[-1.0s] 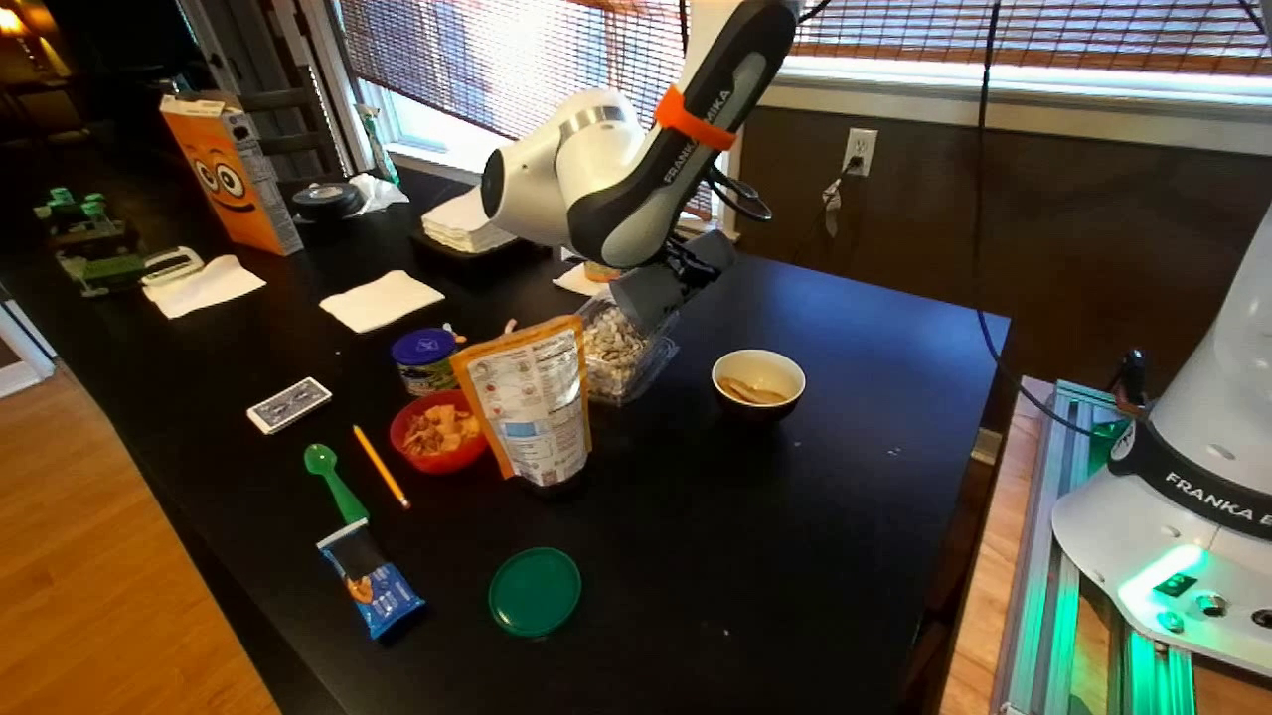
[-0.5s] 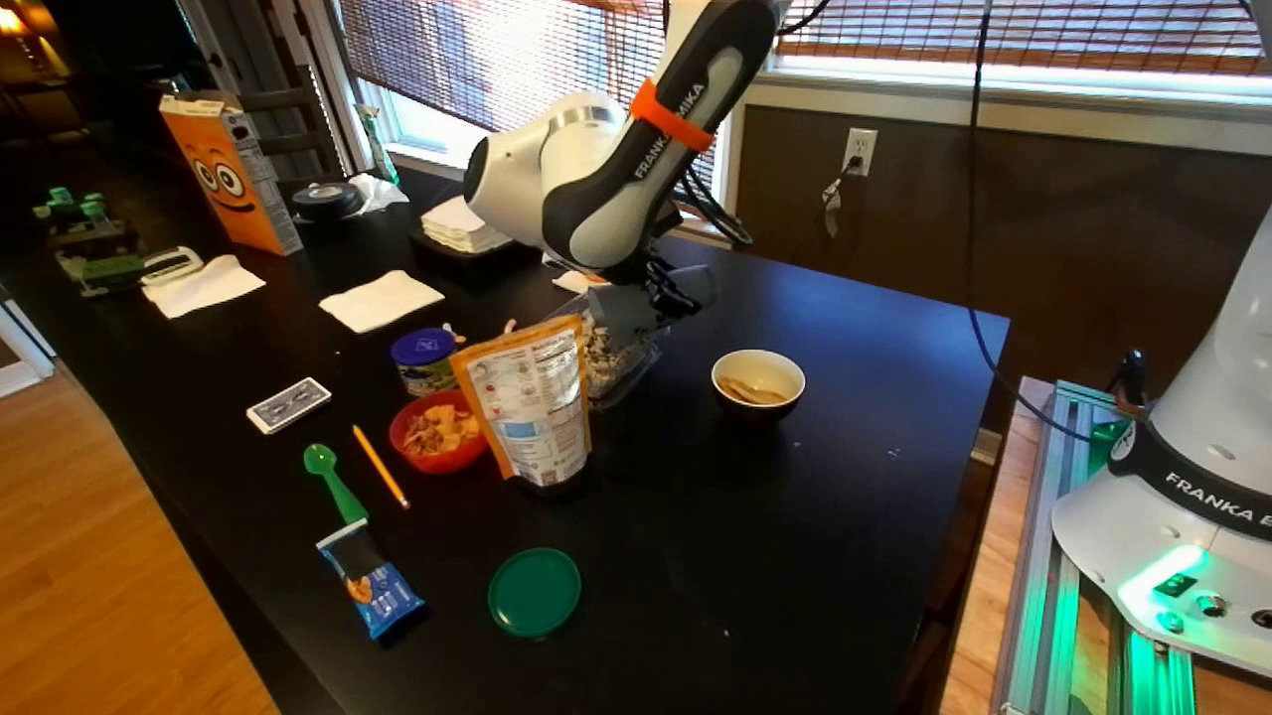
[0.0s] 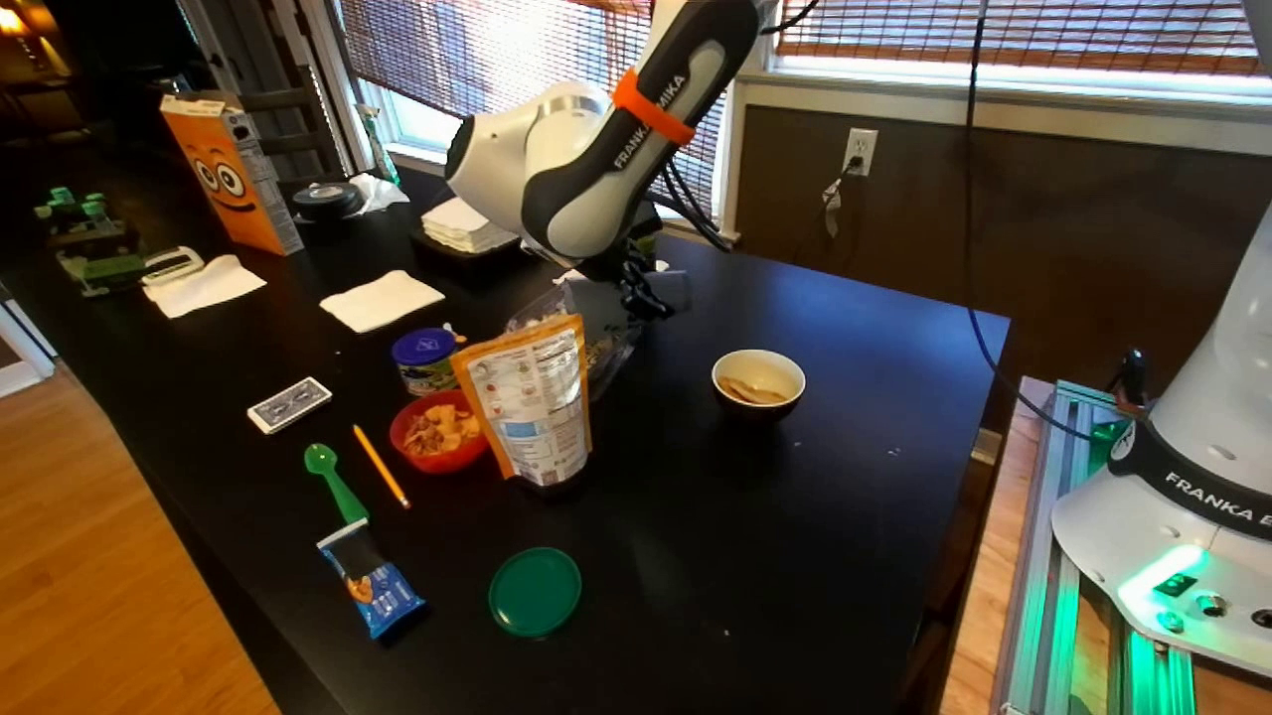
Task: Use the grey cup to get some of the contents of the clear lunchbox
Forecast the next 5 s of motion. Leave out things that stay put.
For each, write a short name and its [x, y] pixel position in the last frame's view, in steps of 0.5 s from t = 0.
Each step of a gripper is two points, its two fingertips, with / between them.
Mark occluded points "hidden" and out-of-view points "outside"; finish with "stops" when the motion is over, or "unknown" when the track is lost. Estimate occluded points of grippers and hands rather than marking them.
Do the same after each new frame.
grey plastic cup: [622, 300] [615, 298] [613, 293] [619, 284] [629, 273] [633, 265] [634, 258] [634, 259] [641, 267] [648, 275] [659, 281]
gripper: [656, 278]/[668, 311] [649, 275]/[661, 308] [646, 277]/[656, 308] [652, 277]/[661, 309] [667, 267]/[674, 300] [666, 264]/[666, 298] [673, 273]/[669, 307] [671, 277]/[666, 310] [679, 298]/[671, 328] [674, 303]/[667, 331] [682, 308]/[678, 333]

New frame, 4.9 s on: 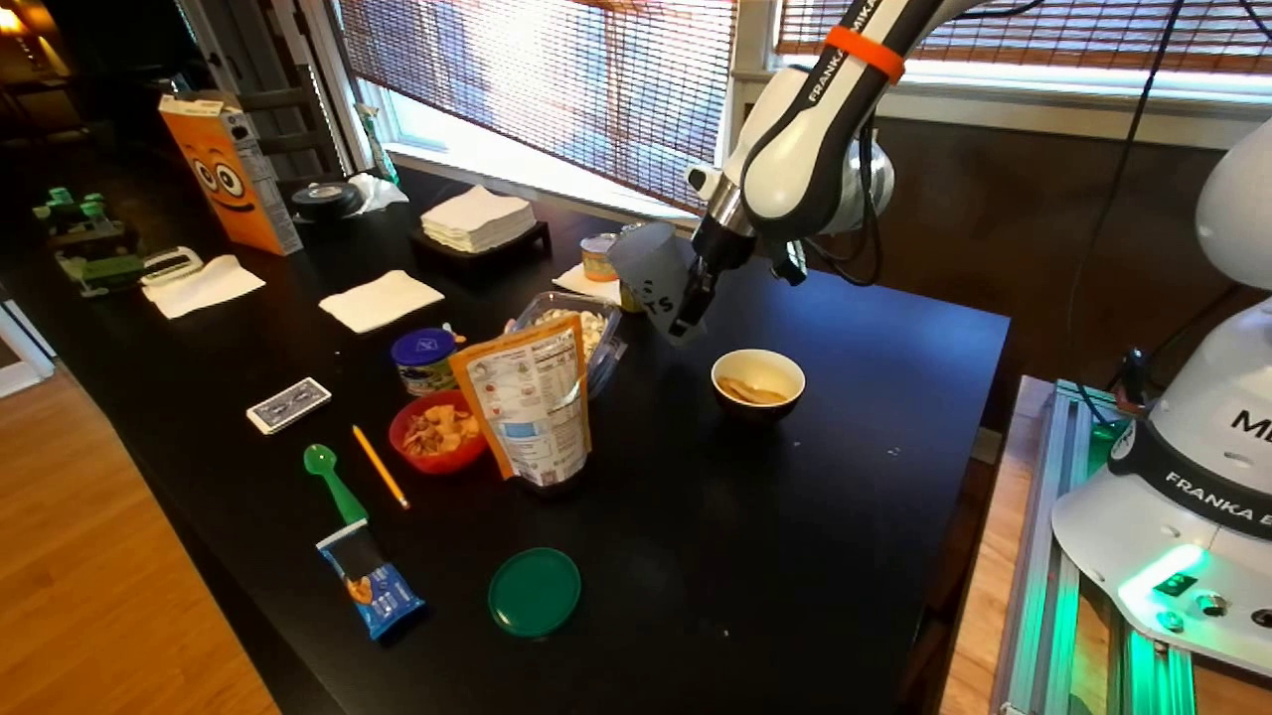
grey plastic cup: [658, 280] [663, 282] [664, 292] [666, 296] [668, 296] [671, 296] [675, 298] [679, 299] stops
gripper: [680, 308]/[674, 334] [684, 311]/[682, 335] [674, 313]/[675, 339] [672, 321]/[672, 350] [678, 299]/[670, 328] [687, 287]/[677, 317] [689, 293]/[681, 325] [710, 279]/[698, 312] [716, 275]/[699, 309] [733, 252]/[704, 285] [755, 194]/[717, 225]

